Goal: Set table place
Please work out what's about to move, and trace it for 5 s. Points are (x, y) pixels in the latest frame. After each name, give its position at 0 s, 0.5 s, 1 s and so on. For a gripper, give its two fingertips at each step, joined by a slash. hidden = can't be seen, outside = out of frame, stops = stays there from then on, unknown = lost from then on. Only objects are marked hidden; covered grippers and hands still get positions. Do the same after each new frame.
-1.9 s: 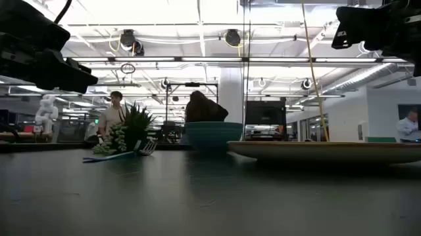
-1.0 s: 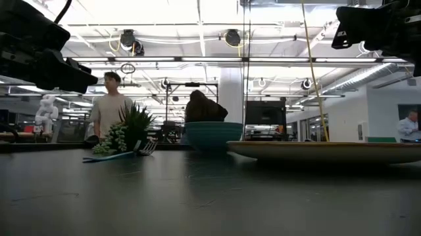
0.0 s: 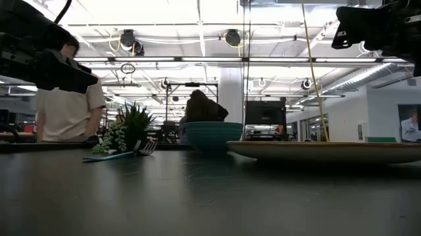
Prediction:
left gripper: (97, 80)/(91, 71) (97, 80)/(91, 71) (97, 80)/(91, 71) (97, 80)/(91, 71) (97, 80)/(91, 71) (98, 78)/(91, 69) (98, 78)/(91, 71) (104, 50)/(101, 49) (105, 46)/(103, 45) stops
right gripper: (337, 11)/(339, 14) (337, 11)/(339, 14) (337, 11)/(339, 14) (337, 11)/(339, 14) (337, 11)/(339, 14) (337, 11)/(339, 14) (337, 10)/(339, 12) (337, 5)/(339, 7) (319, 20)/(321, 22) (308, 34)/(310, 36) (295, 43)/(297, 44)

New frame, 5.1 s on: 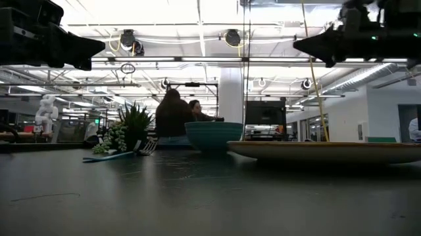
right gripper: (293, 44)/(295, 45) (272, 53)/(274, 54) (259, 58)/(260, 59) (245, 63)/(246, 64) (231, 68)/(233, 69) (223, 63)/(225, 63) (212, 76)/(214, 77) (214, 92)/(215, 92) (225, 99)/(224, 98) (216, 96)/(214, 94) (222, 102)/(218, 101)

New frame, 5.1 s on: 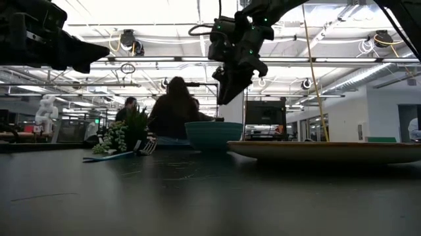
teal ribbed bowl: (214, 137) (214, 137) (214, 137) (214, 137) (214, 137) (213, 137) (213, 136) (214, 131) (218, 113) (219, 108) (221, 93)
right gripper: (224, 104)/(219, 104) (228, 113)/(221, 112) (232, 121)/(223, 121) (231, 126)/(223, 125) (228, 127)/(222, 126) (225, 130)/(222, 128) (223, 132)/(222, 129) (224, 127)/(224, 124) (229, 107)/(228, 105) (233, 100)/(232, 98) (236, 85)/(235, 83)

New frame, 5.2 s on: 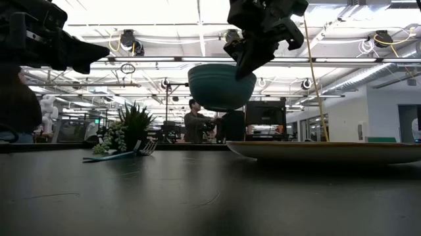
teal ribbed bowl: (222, 87) (236, 80) (249, 73) (263, 70) (274, 78) (285, 72) (282, 70) (290, 71) (310, 103) (319, 103) (324, 103)
right gripper: (237, 79)/(237, 77) (253, 72)/(253, 70) (269, 64)/(268, 62) (285, 60)/(284, 58) (298, 66)/(297, 64) (314, 60)/(312, 58) (311, 58)/(309, 56) (326, 59)/(323, 57) (343, 90)/(340, 88) (352, 91)/(349, 90) (358, 92)/(354, 90)

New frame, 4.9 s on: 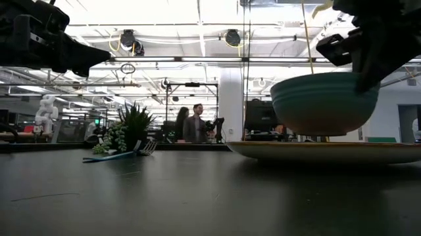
teal ribbed bowl: (325, 104) (322, 102) (325, 116) (326, 120) (326, 123) (327, 127) (329, 127) (330, 126) stops
right gripper: (359, 92)/(355, 90) (355, 91)/(351, 90) (357, 107)/(353, 106) (358, 111)/(354, 109) (359, 115)/(355, 113) (360, 119)/(357, 117) (365, 117)/(361, 115) (371, 117)/(366, 115) (376, 118)/(367, 116) (375, 115)/(362, 114) (376, 109)/(359, 108)

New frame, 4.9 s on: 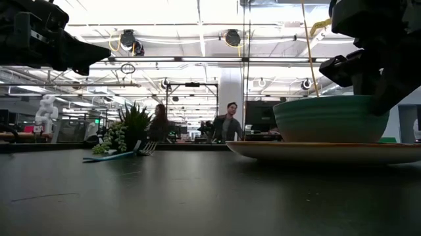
right gripper: (376, 115)/(360, 113) (361, 76)/(351, 73) (349, 53)/(344, 49) (353, 28)/(347, 26) (356, 2)/(350, 2) (341, 10)/(338, 11) (327, 19)/(327, 20) (320, 18)/(322, 20) (330, 17)/(332, 19) (335, 16)/(337, 18) (345, 19)/(347, 21)

